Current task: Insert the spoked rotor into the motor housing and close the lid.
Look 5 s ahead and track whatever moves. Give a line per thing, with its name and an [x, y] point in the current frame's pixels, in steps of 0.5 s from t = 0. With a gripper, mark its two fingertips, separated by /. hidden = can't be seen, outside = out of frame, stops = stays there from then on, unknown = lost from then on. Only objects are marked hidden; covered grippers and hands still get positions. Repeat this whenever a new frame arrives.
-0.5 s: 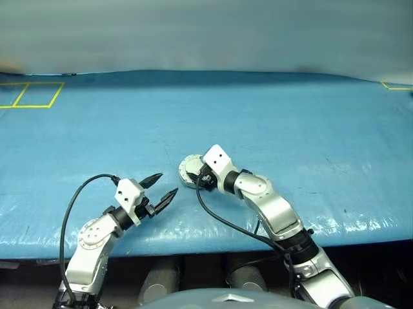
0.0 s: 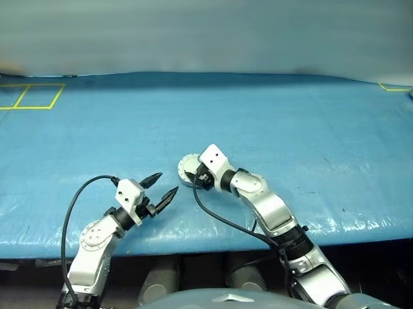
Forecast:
left gripper: [162, 173]/[179, 187] [171, 171]/[182, 181] [181, 170]/[186, 175] [187, 168]/[188, 171] [187, 169]/[188, 171] [187, 169]/[188, 171] [187, 169]/[188, 171] [186, 169]/[188, 172] [185, 169]/[187, 172] stops
right gripper: [185, 171]/[188, 173] [187, 172]/[190, 173] [189, 172]/[192, 174] [190, 173]/[193, 174] [193, 174]/[196, 175] [204, 169]/[206, 172] [206, 170]/[208, 174] [200, 173]/[203, 179] stops

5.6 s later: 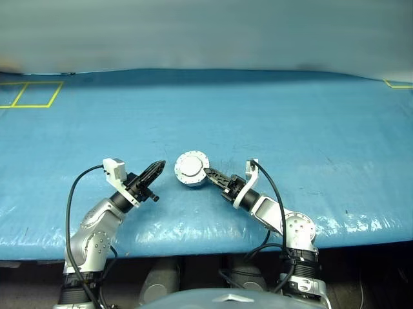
round silver lid: [192, 167] [190, 149] [176, 141] [174, 144] [174, 145] [175, 145] [164, 144] [143, 138] [141, 145] [139, 145] [137, 146]
round metal motor housing: [192, 170] [191, 151] [177, 144] [174, 147] [175, 148] [176, 147] [165, 146] [144, 141] [142, 147] [140, 148] [137, 150]
left gripper: [164, 160]/[165, 162] [149, 156]/[150, 160] [160, 149]/[160, 160] [172, 140]/[172, 156] [178, 139]/[177, 154] [182, 140]/[179, 153] [171, 139]/[170, 153] [150, 132]/[150, 145] [148, 138]/[148, 150] [112, 141]/[121, 141] [69, 145]/[88, 130]
right gripper: [204, 168]/[206, 176] [204, 151]/[207, 161] [192, 143]/[196, 154] [190, 146]/[195, 157] [190, 147]/[195, 158] [190, 146]/[195, 157] [189, 139]/[196, 152] [195, 142]/[199, 153] [197, 150]/[201, 160] [198, 153]/[207, 159] [199, 155]/[214, 156]

